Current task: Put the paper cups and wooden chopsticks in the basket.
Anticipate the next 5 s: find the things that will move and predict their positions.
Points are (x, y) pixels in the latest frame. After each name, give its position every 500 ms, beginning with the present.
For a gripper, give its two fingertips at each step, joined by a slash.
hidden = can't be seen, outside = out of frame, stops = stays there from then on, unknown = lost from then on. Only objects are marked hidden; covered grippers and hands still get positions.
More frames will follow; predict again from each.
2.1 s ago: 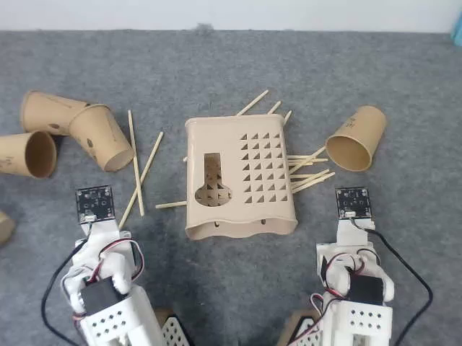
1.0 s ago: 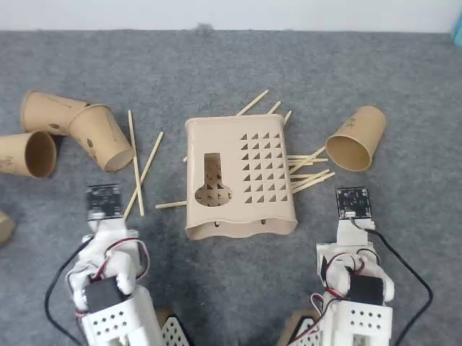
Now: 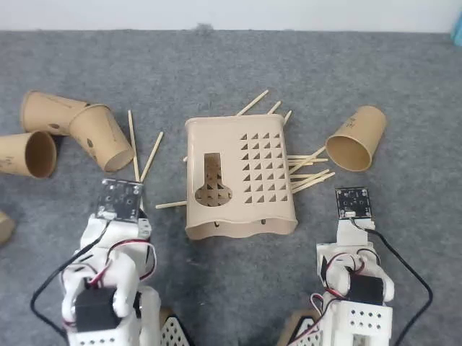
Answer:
beige plastic basket: (240, 177) (240, 177) (238, 170) (235, 163) (232, 155) (228, 149) (224, 137) (205, 118) (183, 114) (183, 113) (180, 98)
wooden chopstick: (243, 142) (243, 142) (242, 141) (240, 141) (239, 140) (238, 140) (238, 140) (238, 141) (237, 142) (237, 142) (233, 137)
left gripper: (127, 213)/(142, 215) (166, 207)/(186, 216) (171, 201)/(193, 211) (168, 195)/(190, 204) (165, 190)/(187, 197) (166, 168)/(175, 171) (161, 125)/(167, 127) (148, 89)/(154, 93) (131, 68)/(140, 74) (124, 66)/(139, 74) (120, 76)/(133, 84)

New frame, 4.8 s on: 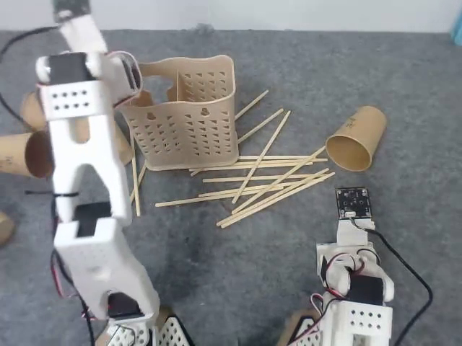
beige plastic basket: (183, 113) (176, 76) (181, 62) (196, 68) (207, 79) (211, 90) (214, 87) (215, 87) (215, 93) (214, 101) (211, 95)
wooden chopstick: (225, 125) (225, 125) (225, 125) (226, 125) (228, 129) (232, 136) (232, 136) (232, 136) (233, 138) (234, 141) (235, 142)
wooden chopstick: (237, 142) (227, 130) (227, 130) (227, 130) (228, 134) (230, 140) (230, 140) (230, 140) (232, 142) (233, 146) (233, 148)
left gripper: (115, 83)/(133, 94) (128, 66)/(134, 71) (131, 58)/(137, 61) (142, 65)/(148, 67) (151, 76)/(157, 77) (155, 85)/(162, 86) (157, 81)/(184, 84) (157, 80)/(198, 85) (156, 86)/(183, 90) (155, 91)/(172, 93) (148, 80)/(181, 82)

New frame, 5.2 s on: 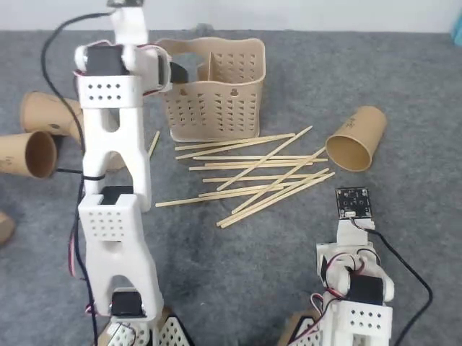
beige plastic basket: (210, 89) (210, 89) (210, 89) (210, 89) (210, 89) (210, 89) (210, 89) (209, 94) (208, 119) (215, 132) (219, 120)
wooden chopstick: (235, 142) (235, 142) (235, 142) (235, 142) (235, 142) (235, 142) (235, 142) (234, 143) (233, 148) (235, 156) (237, 159)
wooden chopstick: (232, 147) (232, 147) (232, 147) (232, 147) (232, 147) (232, 147) (232, 147) (233, 147) (235, 153) (241, 160) (245, 164)
wooden chopstick: (264, 159) (264, 159) (264, 159) (264, 159) (264, 159) (264, 159) (264, 159) (264, 159) (264, 160) (261, 167) (253, 178)
left gripper: (143, 74)/(187, 75) (130, 78)/(184, 80) (126, 89)/(175, 94) (122, 101)/(165, 107) (118, 110)/(156, 118) (115, 112)/(149, 118) stops
right gripper: (342, 232)/(348, 232) (342, 232)/(348, 232) (343, 221)/(349, 221) (343, 210)/(351, 209) (335, 187)/(348, 185) (293, 118)/(324, 116) (254, 73)/(288, 70) (252, 83)/(276, 80) (260, 102)/(267, 101) (268, 119)/(275, 117) (274, 104)/(281, 102)

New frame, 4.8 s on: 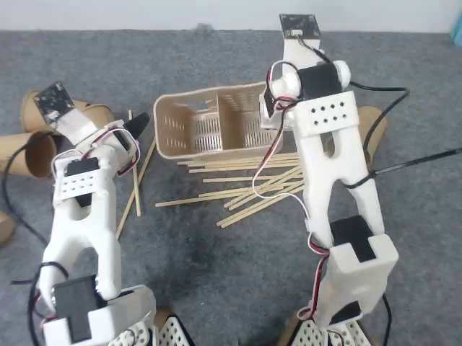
beige plastic basket: (215, 123) (226, 115) (232, 105) (238, 101) (237, 106) (223, 114) (217, 120) (227, 121) (224, 110) stops
wooden chopstick: (244, 161) (247, 168) stops
wooden chopstick: (256, 177) (248, 181) stops
right gripper: (271, 111)/(279, 110) (278, 92)/(285, 91) (282, 85)/(289, 85) (287, 85)/(294, 85) (286, 99)/(294, 99) (275, 120)/(282, 120) (268, 129)/(281, 128) (278, 107)/(307, 105) (297, 97)/(334, 97) (339, 129)/(378, 130) (348, 153)/(384, 150)

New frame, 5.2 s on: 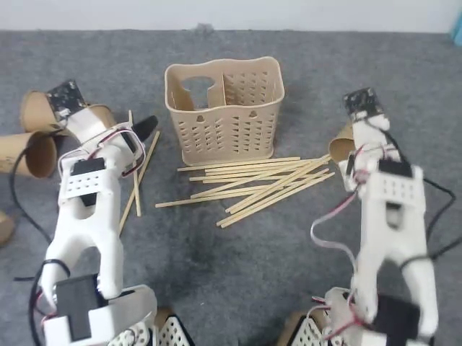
brown paper cup: (359, 139) (359, 139) (359, 139) (359, 139) (359, 140) (360, 145) (354, 166) (338, 195) (332, 206) stops
left gripper: (121, 112)/(156, 118) (121, 112)/(155, 117) (121, 113)/(156, 120) (121, 113)/(156, 120) (121, 113)/(156, 120) (121, 113)/(156, 120) (120, 113)/(155, 120) (111, 112)/(147, 118) (77, 105)/(115, 111) (36, 119)/(74, 120) (17, 131)/(51, 131)
right gripper: (351, 163)/(386, 159) (348, 170)/(381, 165) (354, 165)/(383, 159) (357, 155)/(387, 149) (364, 157)/(393, 152) (375, 161)/(384, 160) (374, 169)/(381, 170) (358, 189)/(365, 191) (351, 203)/(358, 204) stops

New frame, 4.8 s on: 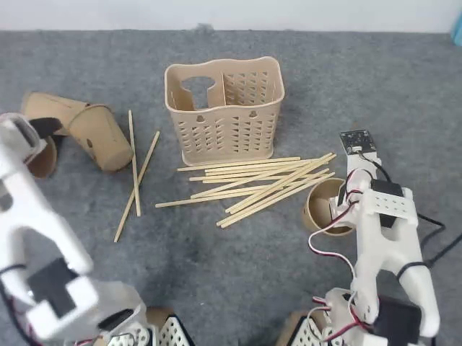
brown paper cup: (24, 154) (24, 154) (24, 154) (25, 149) (35, 161) (64, 169) (53, 171) (42, 173) (30, 178) (22, 181) (22, 181)
brown paper cup: (54, 114) (54, 114) (54, 114) (56, 109) (64, 92) stops
left gripper: (23, 125)/(61, 124) (7, 141)/(38, 141) (13, 146)/(33, 156) (14, 146)/(22, 153) (19, 155)/(25, 161) (38, 166)/(45, 171) (28, 166)/(40, 171) (17, 166)/(35, 171) (6, 171)/(24, 176) (0, 177)/(14, 182) outside

